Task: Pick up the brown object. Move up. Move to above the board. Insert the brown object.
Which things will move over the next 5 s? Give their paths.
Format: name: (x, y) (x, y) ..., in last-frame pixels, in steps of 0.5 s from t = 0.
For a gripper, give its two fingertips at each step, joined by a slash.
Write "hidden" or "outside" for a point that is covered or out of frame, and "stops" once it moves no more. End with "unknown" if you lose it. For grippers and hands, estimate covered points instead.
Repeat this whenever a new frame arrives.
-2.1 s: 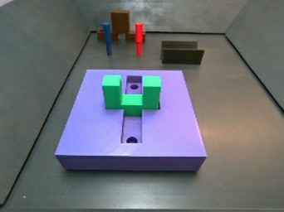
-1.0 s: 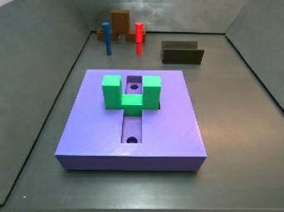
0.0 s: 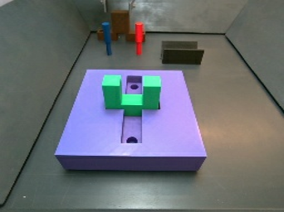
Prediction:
brown T-shaped block: (121, 28) (121, 28) (121, 28) (120, 27) (120, 26) (121, 26) (120, 25) (121, 5) hidden hidden hidden
gripper: (129, 14)/(107, 11) (131, 20)/(108, 16) (130, 23)/(108, 20) (124, 22)/(114, 21) (125, 22)/(115, 20) (126, 21)/(116, 20) (125, 20)/(115, 18) outside outside outside outside

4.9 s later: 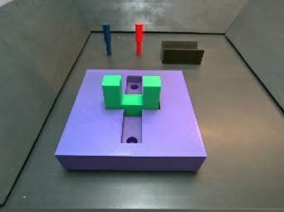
brown T-shaped block: hidden hidden hidden hidden hidden (132, 41) (135, 61) (137, 68) (136, 69) (135, 65) (134, 61)
gripper: outside outside outside outside (140, 2)/outside (134, 25)/(120, 18) (133, 48)/(125, 37) (135, 56)/(134, 42) (136, 56)/(139, 44) (137, 48)/(139, 38) (135, 45)/(137, 34)

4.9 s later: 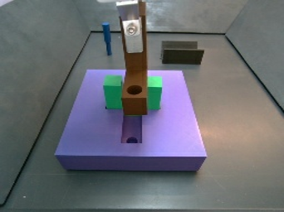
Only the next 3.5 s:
brown T-shaped block: (134, 60) (132, 68) (131, 75) (131, 81) (131, 87) (131, 91) (132, 94) (132, 96)
gripper: (135, 43)/(137, 33) (132, 54)/(134, 42) (122, 63)/(125, 51) (132, 72)/(134, 59) (131, 76)/(133, 63) (130, 83)/(131, 70) (130, 85)/(131, 72) (132, 90)/(133, 77)

